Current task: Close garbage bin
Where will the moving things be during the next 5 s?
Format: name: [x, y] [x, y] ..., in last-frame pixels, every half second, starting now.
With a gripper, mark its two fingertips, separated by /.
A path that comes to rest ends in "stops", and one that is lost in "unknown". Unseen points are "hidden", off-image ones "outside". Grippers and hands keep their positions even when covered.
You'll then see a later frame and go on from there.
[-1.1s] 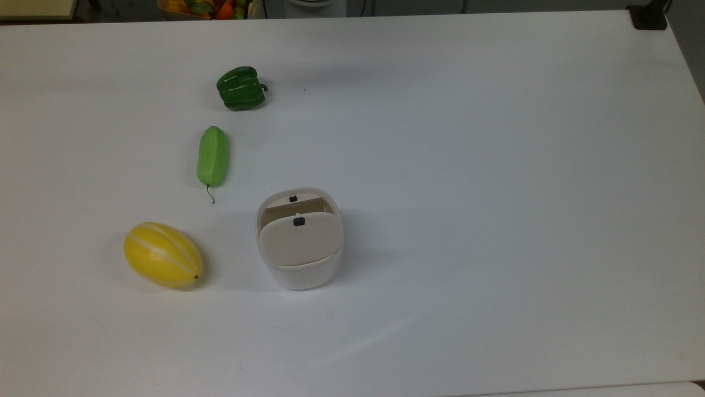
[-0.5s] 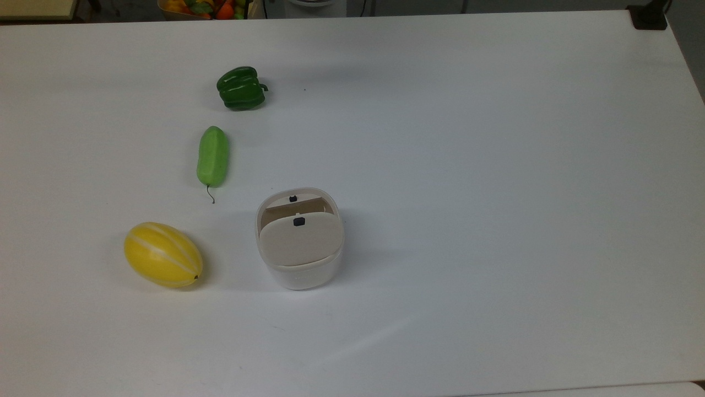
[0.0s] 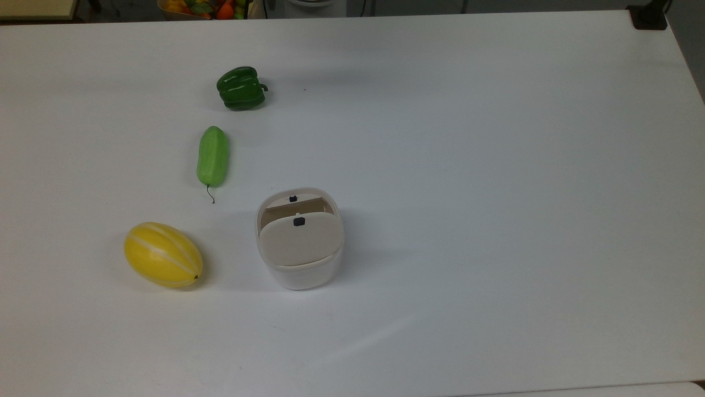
gripper: [218, 2]/[272, 7] [252, 41]/[259, 41] [239, 93]/[240, 93] [248, 159]/[249, 159] [277, 228]/[278, 228] [285, 232]/[286, 232] [295, 216]/[296, 216] [298, 215]/[298, 215] [295, 213]/[296, 213] [277, 117]/[305, 117] [240, 29]/[299, 39]

